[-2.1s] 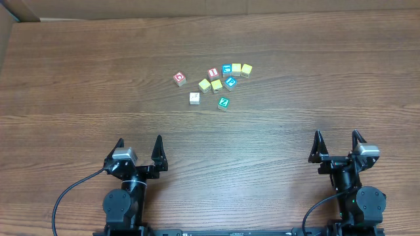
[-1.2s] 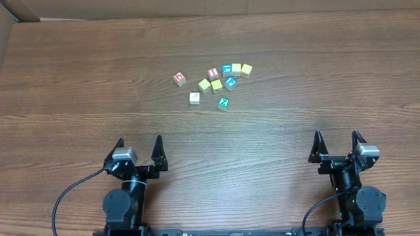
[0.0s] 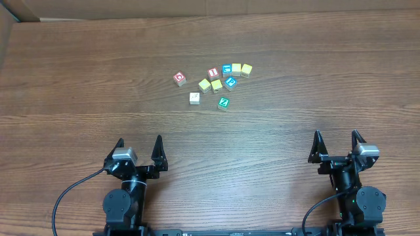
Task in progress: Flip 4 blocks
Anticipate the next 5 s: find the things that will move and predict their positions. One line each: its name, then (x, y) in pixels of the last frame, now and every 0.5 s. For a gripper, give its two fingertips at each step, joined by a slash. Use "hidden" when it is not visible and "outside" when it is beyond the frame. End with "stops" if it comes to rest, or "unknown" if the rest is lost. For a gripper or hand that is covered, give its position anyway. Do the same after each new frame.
robot's left gripper: (124, 140)/(157, 137) (124, 140)/(157, 137) (124, 140)/(157, 137) (122, 141)/(155, 137) (134, 139)/(166, 141) (123, 121)/(162, 125) (133, 102)/(168, 100) (151, 107)/(151, 107) (119, 113)/(151, 100) (126, 116)/(156, 104) (110, 108)/(142, 94)
robot's right gripper: (318, 132)/(353, 132) (318, 132)/(353, 131) (318, 132)/(353, 132) (318, 132)/(353, 131) (318, 131)/(352, 131) (328, 119)/(364, 119) (299, 76)/(327, 81) (249, 92)/(259, 94) (215, 101)/(244, 103) (218, 98)/(233, 100) (212, 103)/(228, 105)

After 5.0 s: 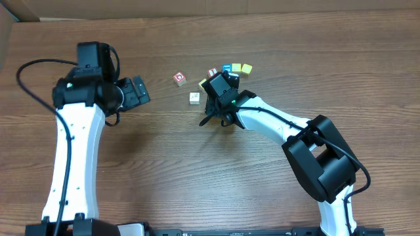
robot's right gripper: (212, 103)/(228, 105) (216, 99)/(228, 101) (220, 104)/(231, 105) (217, 101)/(235, 102) (218, 102)/(232, 102) (223, 104)/(234, 104) (225, 106)/(234, 105) (228, 119)/(237, 119) (226, 137)/(235, 137) (220, 140)/(236, 139) (221, 115)/(241, 115)

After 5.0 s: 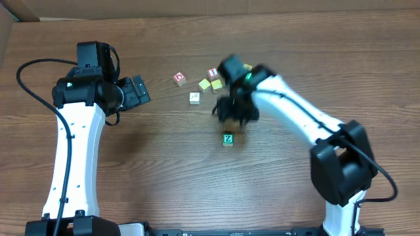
robot's right gripper: (221, 115)/(241, 115) (223, 76)/(241, 73) (225, 83)/(236, 80) (226, 85)/(238, 81) (226, 84)/(237, 80) (227, 84)/(236, 81) (224, 83)/(238, 79) (226, 85)/(236, 81) (231, 87)/(238, 85) (220, 106)/(228, 105) (207, 137)/(214, 135)

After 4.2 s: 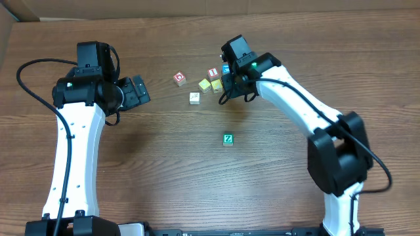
robot's right gripper: (231, 89)/(238, 86) (211, 117)/(218, 116) (208, 140)/(216, 138) (211, 138)/(219, 137) (204, 137)/(219, 135) (202, 126)/(203, 126) (203, 133)/(203, 133) (207, 137)/(208, 137) (209, 139)/(211, 138) (205, 129)/(206, 129) (216, 128)/(218, 128)

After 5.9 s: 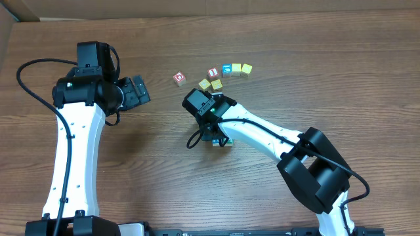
robot's right gripper: (218, 130)/(219, 130) (218, 131)/(220, 130) (218, 131)/(220, 131) (213, 127)/(217, 126) (199, 135)/(200, 135) (202, 136)/(202, 136) (205, 138)/(205, 138) (210, 139)/(210, 139) stops

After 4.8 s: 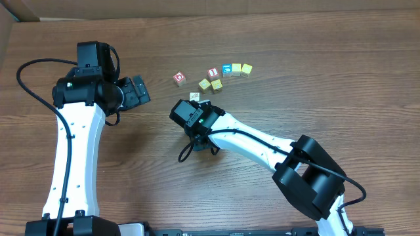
robot's left gripper: (111, 108)/(143, 94) (111, 108)/(143, 94) (110, 108)/(143, 94) (110, 108)/(143, 94) (110, 108)/(143, 94) (110, 108)/(143, 94) (110, 108)/(143, 94) (110, 108)/(143, 94) (111, 104)/(142, 90) (159, 95)/(189, 86) (174, 76)/(206, 71)
robot's right gripper: (210, 138)/(210, 137) (209, 137)/(209, 137) (211, 139)/(211, 139) (211, 139)/(211, 139) (212, 137)/(212, 137) (212, 136)/(212, 136) (209, 134)/(210, 134) (240, 89)/(261, 93) (329, 77)/(354, 94) (359, 79)/(382, 101) (359, 79)/(382, 101)

